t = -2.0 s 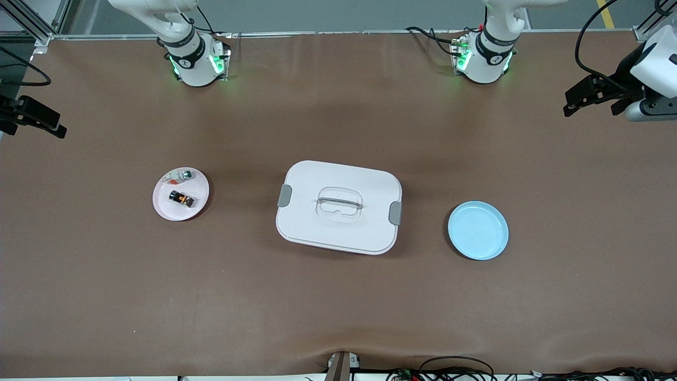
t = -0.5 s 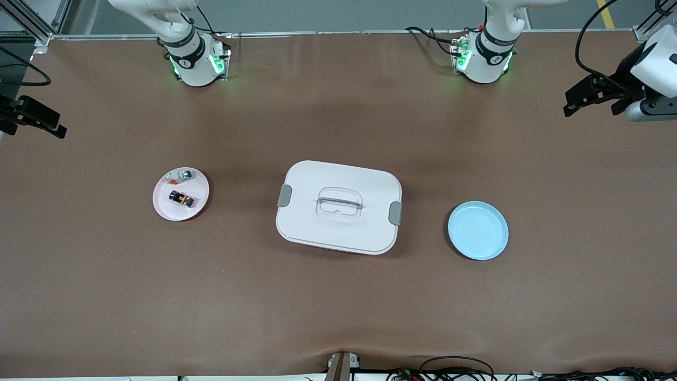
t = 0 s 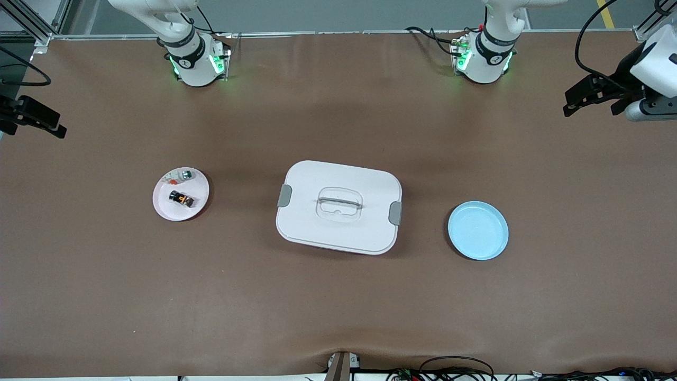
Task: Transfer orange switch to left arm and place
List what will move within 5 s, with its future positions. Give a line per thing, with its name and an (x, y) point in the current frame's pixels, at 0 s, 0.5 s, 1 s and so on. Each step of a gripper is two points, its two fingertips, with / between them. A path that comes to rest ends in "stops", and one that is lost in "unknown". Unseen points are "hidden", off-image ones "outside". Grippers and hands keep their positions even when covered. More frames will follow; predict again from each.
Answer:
robot's right gripper: (17, 131)/(63, 134) (16, 133)/(62, 136) (16, 134)/(62, 137) (16, 135)/(62, 138) (19, 137)/(64, 140) (17, 137)/(62, 140) (13, 136)/(58, 140) (17, 140)/(61, 144) (45, 149)/(84, 155) (77, 152)/(112, 164) (99, 161)/(130, 175)

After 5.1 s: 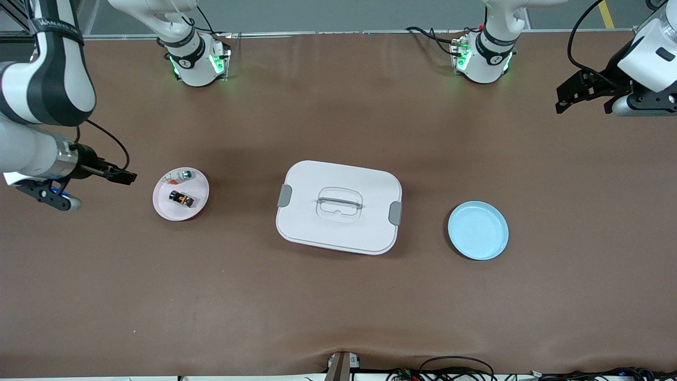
robot's right gripper: (102, 162)/(132, 176) (121, 172)/(148, 186) (135, 182)/(160, 196) (149, 190)/(173, 202) (159, 195)/(182, 207) (162, 195)/(186, 207) (167, 193)/(190, 204) stops

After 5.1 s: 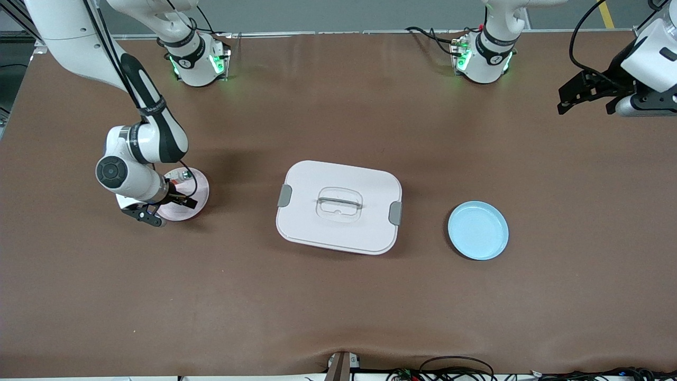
black and orange switch: (181, 199) (183, 198) (183, 197) (183, 196) (198, 190) (224, 183) (251, 175) (278, 168) (302, 166) (318, 166) (328, 163)
robot's left gripper: (561, 111)/(605, 111) (561, 111)/(606, 111) (562, 111)/(606, 111) (554, 107)/(597, 109) (525, 94)/(559, 104) (482, 99)/(508, 115) (429, 108)/(451, 124) (380, 124)/(402, 138) (345, 136)/(365, 146) (330, 141)/(350, 149) (326, 145)/(347, 157)
robot's right gripper: (168, 194)/(191, 204) (174, 195)/(192, 202) (171, 191)/(190, 198) (169, 187)/(187, 197) (186, 178)/(204, 191) (221, 169)/(237, 186) (246, 161)/(261, 181) (271, 149)/(284, 171) (297, 147)/(306, 172) (318, 151)/(324, 177) (326, 147)/(331, 173)

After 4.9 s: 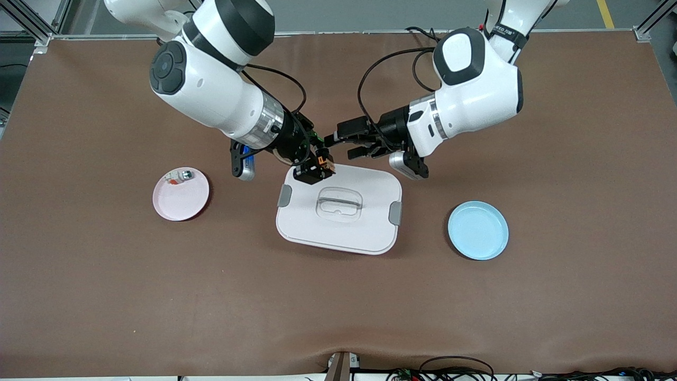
black and orange switch: (324, 164) (336, 161) (343, 160) (346, 160) (347, 160) (347, 160) (346, 161) (346, 162) (364, 148) (389, 132) (430, 120)
robot's left gripper: (326, 143)/(347, 155) (326, 148)/(348, 161) (327, 150)/(348, 163) (327, 154)/(339, 161) (329, 156)/(340, 162) (329, 156)/(339, 162) (330, 157)/(340, 163) (331, 155)/(341, 161) (345, 141)/(355, 148) (371, 124)/(383, 133) (422, 111)/(437, 120)
robot's right gripper: (324, 148)/(329, 175) (331, 144)/(336, 171) (343, 143)/(348, 170) (344, 143)/(349, 170) (344, 144)/(348, 170) (344, 144)/(349, 170) (343, 139)/(349, 173) (336, 141)/(341, 177) (297, 140)/(307, 176) (247, 138)/(265, 171) (180, 144)/(206, 169)

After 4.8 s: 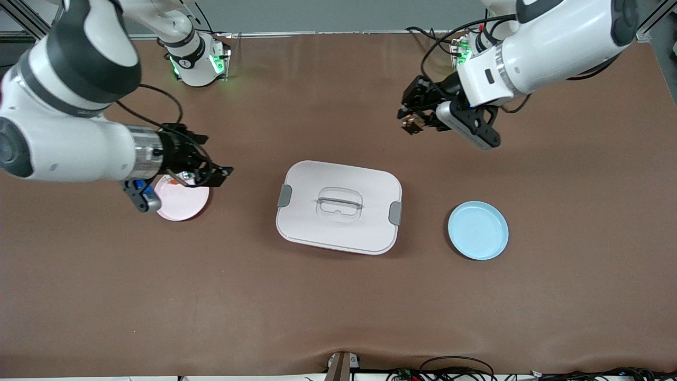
black and orange switch: (409, 123) (457, 117) (494, 131) (506, 143) (517, 154) (529, 165) (519, 181) (509, 197) (499, 213) (494, 217) (488, 220)
robot's left gripper: (397, 115)/(410, 125) (444, 112)/(460, 120) (480, 128)/(497, 132) (504, 140)/(520, 138) (532, 151)/(544, 142) (527, 178)/(531, 164) (515, 198)/(516, 184) (508, 212)/(507, 198) (499, 219)/(499, 206) (495, 224)/(494, 211) (488, 227)/(487, 214)
robot's right gripper: (209, 140)/(232, 169) (141, 146)/(170, 165) (101, 157)/(138, 163) (70, 157)/(110, 161) (57, 159)/(97, 160) (58, 161)/(99, 163) (47, 160)/(89, 165) (39, 158)/(82, 162) (33, 156)/(78, 156) (15, 149)/(62, 149) (13, 147)/(59, 149)

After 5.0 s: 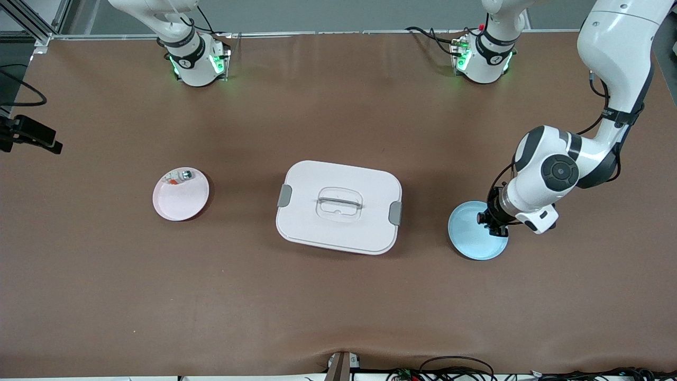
black and orange switch: (488, 220) (486, 223) (483, 225) (481, 228) stops
robot's left gripper: (488, 227)/(487, 214) (483, 230)/(483, 217) (479, 232)/(479, 220) (480, 234)/(479, 222) (478, 234)/(477, 222) (478, 234)/(478, 222) (479, 236)/(479, 221) (480, 246)/(480, 219) stops
robot's right gripper: (13, 147)/(59, 149) (14, 141)/(60, 143) (19, 140)/(61, 142) (12, 134)/(56, 137) (6, 137)/(52, 140) (5, 138)/(50, 141) (10, 130)/(55, 133) (13, 122)/(57, 127) (8, 120)/(53, 125) stops

